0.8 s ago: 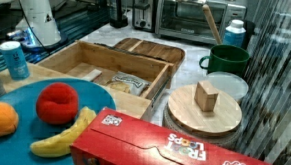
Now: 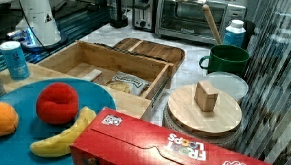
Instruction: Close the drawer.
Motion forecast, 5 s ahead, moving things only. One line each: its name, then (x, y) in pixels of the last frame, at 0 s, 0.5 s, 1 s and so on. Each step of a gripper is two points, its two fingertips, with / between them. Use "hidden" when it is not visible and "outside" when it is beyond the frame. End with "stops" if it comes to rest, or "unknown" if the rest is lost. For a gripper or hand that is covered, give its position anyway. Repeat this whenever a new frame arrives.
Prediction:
wooden drawer with black handle: (108, 75) (108, 75) (108, 75) (108, 75) (108, 75) (107, 76) (106, 77) (104, 78) (97, 84) (89, 90) (80, 98)
black robot gripper: outside outside outside outside outside outside outside (129, 57)/(130, 55) (125, 62)/(126, 60) (119, 68)/(120, 66) (111, 76)/(113, 74)

